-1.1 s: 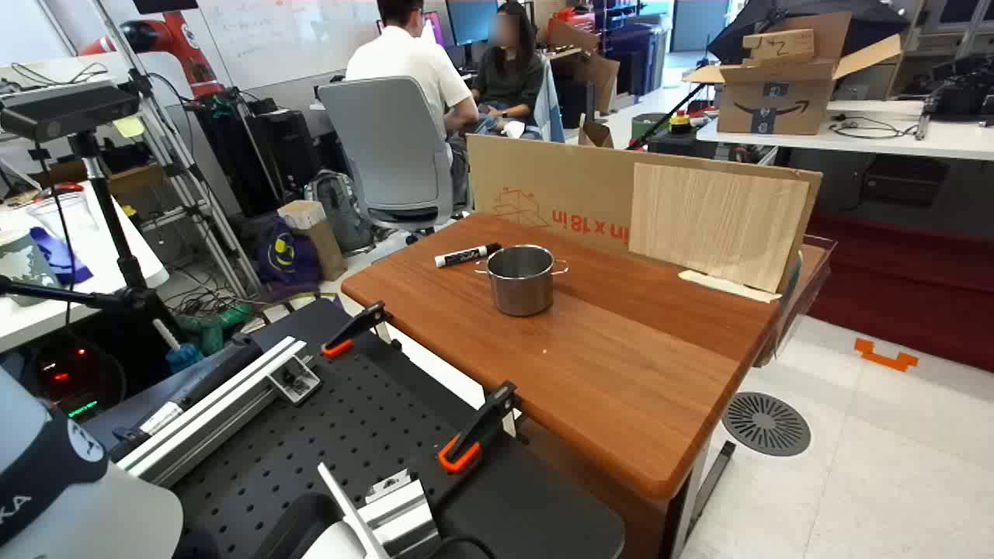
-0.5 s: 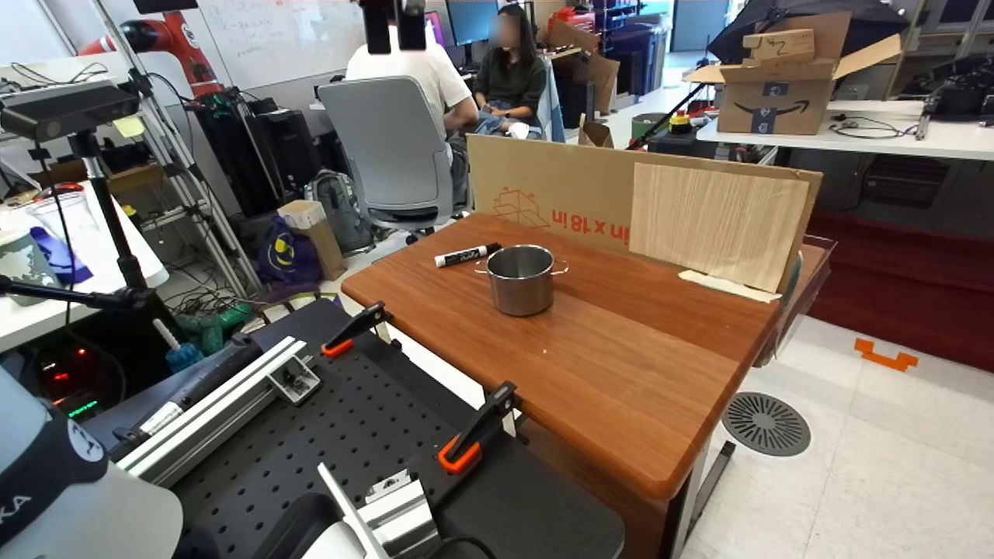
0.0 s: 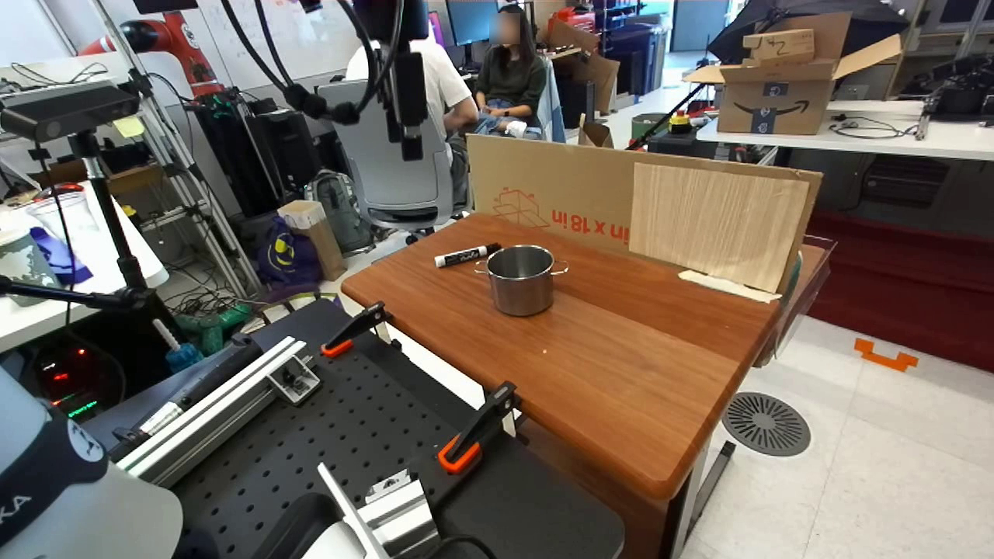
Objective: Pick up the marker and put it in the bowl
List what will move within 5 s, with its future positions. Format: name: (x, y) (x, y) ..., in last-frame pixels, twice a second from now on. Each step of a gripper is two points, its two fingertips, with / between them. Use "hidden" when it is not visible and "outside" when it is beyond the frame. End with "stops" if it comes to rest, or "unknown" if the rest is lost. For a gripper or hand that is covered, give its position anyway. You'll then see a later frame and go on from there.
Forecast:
black and white marker: (467, 255) (467, 255) (467, 255) (467, 255) (467, 255) (467, 255) (469, 251) (472, 227) (489, 183) (517, 176) (531, 195)
gripper: (414, 157)/(399, 141) (424, 201)/(417, 179) (454, 220)/(450, 199) (467, 237)/(466, 217) (477, 252)/(476, 232) (483, 263)/(482, 248) (487, 257)/(487, 252) (487, 235)/(486, 230) (506, 180)/(504, 176) (545, 167)/(542, 164) (557, 185)/(554, 182)

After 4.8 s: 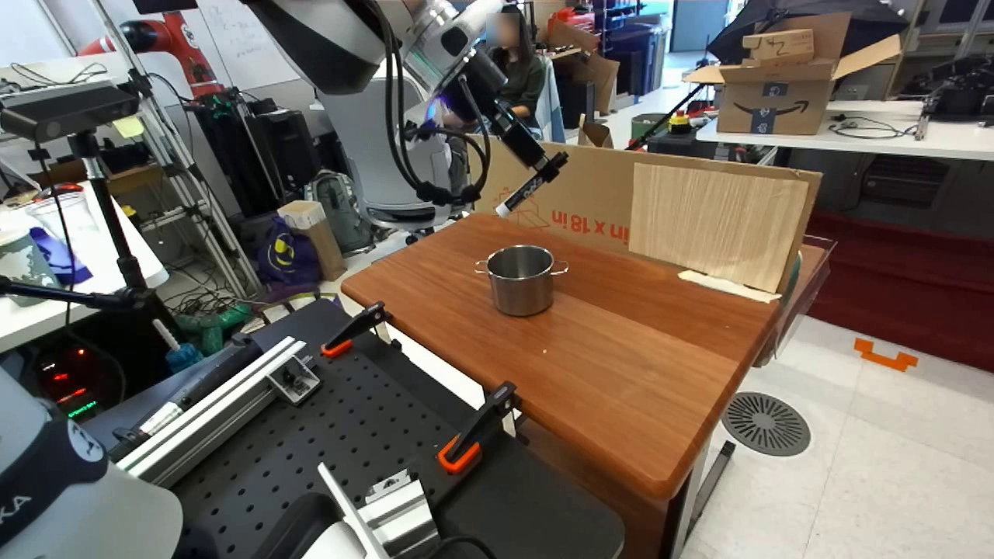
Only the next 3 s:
black and white marker: (531, 185) (532, 209) (532, 230) (530, 251) (530, 259) stops
gripper: (556, 175)/(554, 172) (555, 198)/(553, 194) (556, 222)/(553, 218) (553, 246)/(550, 242) (556, 253)/(551, 244) (554, 247)/(545, 232) (546, 219)/(537, 205)

